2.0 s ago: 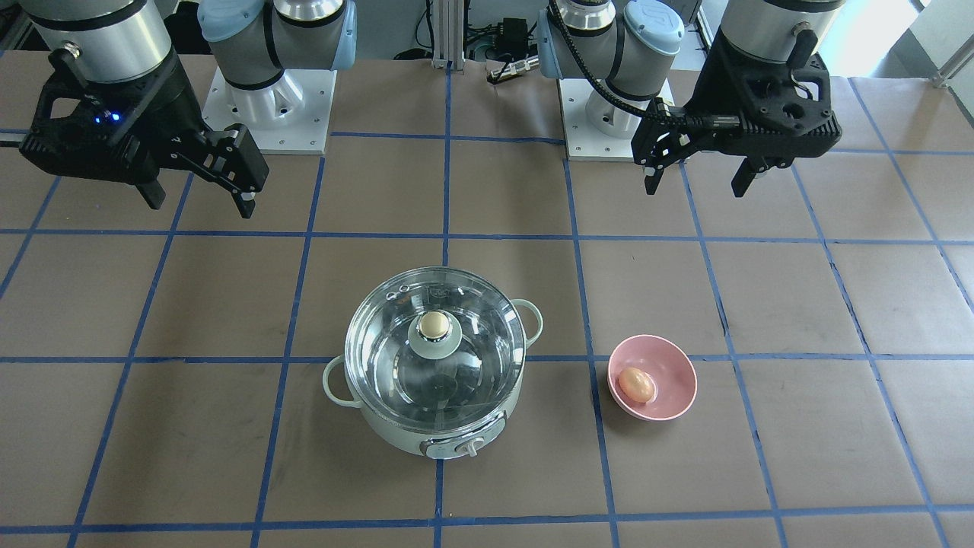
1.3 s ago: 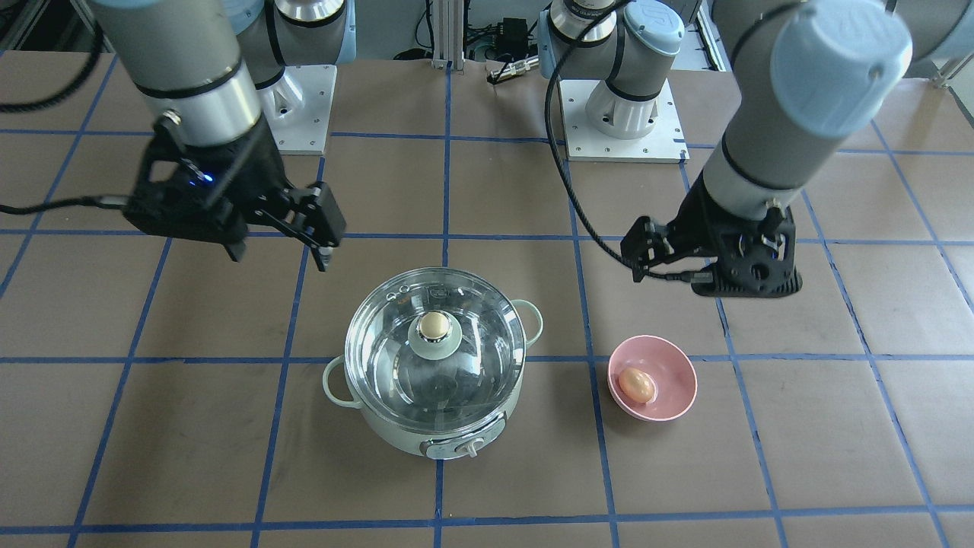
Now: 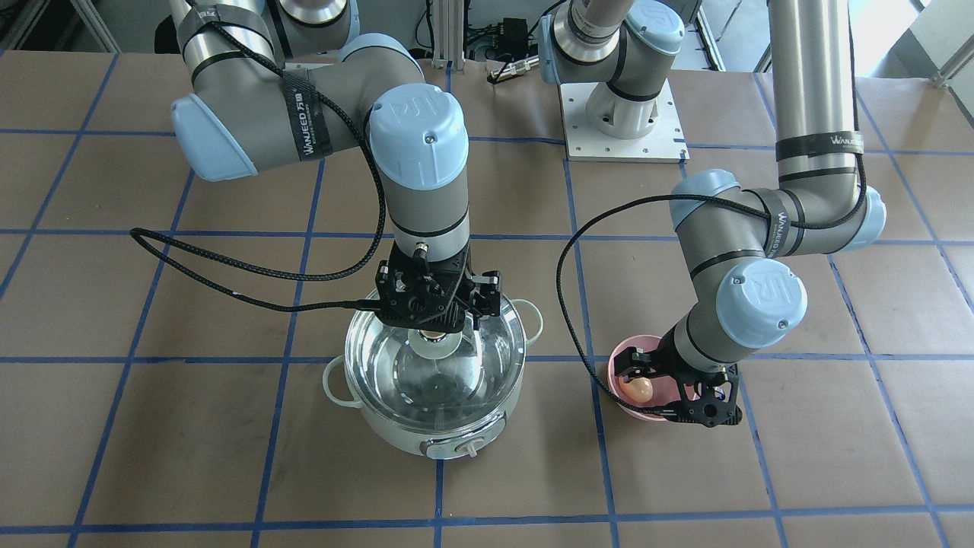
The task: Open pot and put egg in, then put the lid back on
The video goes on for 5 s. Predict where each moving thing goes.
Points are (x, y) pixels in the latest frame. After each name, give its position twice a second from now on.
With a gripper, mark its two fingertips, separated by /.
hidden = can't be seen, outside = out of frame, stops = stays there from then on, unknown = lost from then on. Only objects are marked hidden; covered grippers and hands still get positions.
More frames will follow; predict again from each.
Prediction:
glass pot lid: (435, 347) (438, 348) (436, 349) (351, 338) (233, 324) (141, 311) (88, 303) stops
brown egg: (636, 385) (636, 385) (636, 385) (639, 385) (643, 385) (650, 377) (636, 359) (591, 329) (486, 352) (457, 377) (448, 387)
robot's left gripper: (686, 380)/(629, 378) (680, 375)/(625, 373) (676, 377)/(622, 376) (671, 379)/(623, 377) (661, 380)/(630, 379) (659, 379)/(633, 378) (673, 347)/(644, 347) (616, 322)/(585, 322) (498, 345)/(465, 345) (466, 373)/(436, 374) (467, 375)/(438, 375)
robot's right gripper: (477, 323)/(417, 316) (466, 325)/(421, 321) (456, 326)/(421, 324) (419, 317)/(382, 316) (263, 297)/(220, 296) (121, 279)/(74, 279) (102, 275)/(55, 276) stops

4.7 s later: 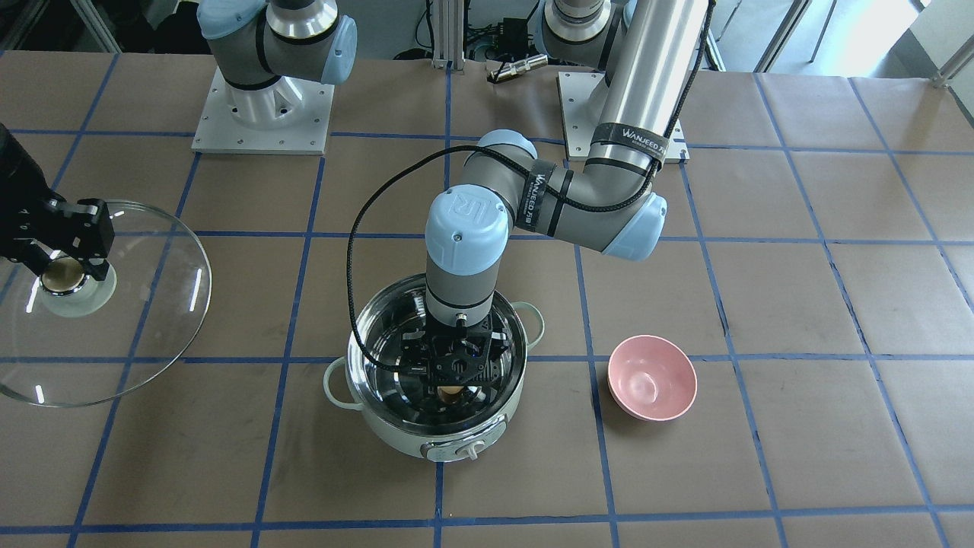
glass pot lid: (88, 303) (88, 302) (88, 301) (89, 301) (120, 302) (163, 304) (236, 313) (351, 333) (424, 346) (432, 348) (440, 349)
brown egg: (450, 387) (447, 387) (443, 387) (432, 376) (429, 373) (429, 373) (431, 374) stops
robot's left gripper: (466, 374)/(437, 375) (468, 374)/(438, 375) (482, 370)/(423, 371) (483, 365)/(422, 366) (500, 301)/(434, 302) (588, 271)/(519, 274) (675, 244)/(605, 248) (671, 212)/(599, 214) (668, 206)/(595, 207) (662, 203)/(588, 203) (662, 201)/(588, 201)
robot's right gripper: (103, 275)/(56, 276) (103, 275)/(56, 275) (104, 275)/(57, 275) (105, 274)/(58, 274) (105, 272)/(58, 272) (145, 273)/(100, 270) (259, 286)/(218, 279) (392, 312)/(355, 302) (459, 322)/(424, 312) (468, 322)/(435, 313) (466, 325)/(433, 317)

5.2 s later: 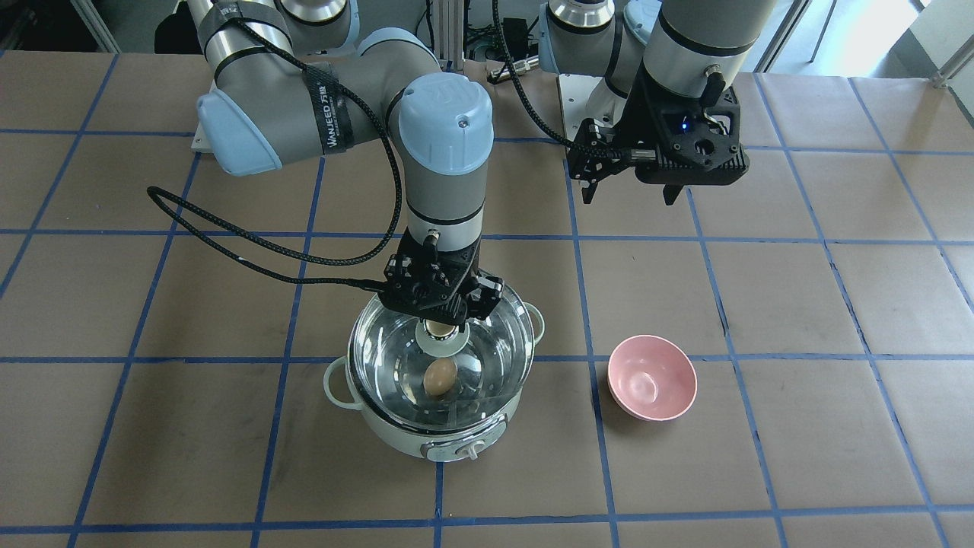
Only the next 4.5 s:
robot's right gripper: (462, 326)/(429, 318) (455, 327)/(421, 320) (455, 327)/(421, 320) (457, 327)/(423, 320) (460, 328)/(415, 318) (402, 308)/(329, 299) (279, 214)/(195, 210) (260, 191)/(174, 189) stops

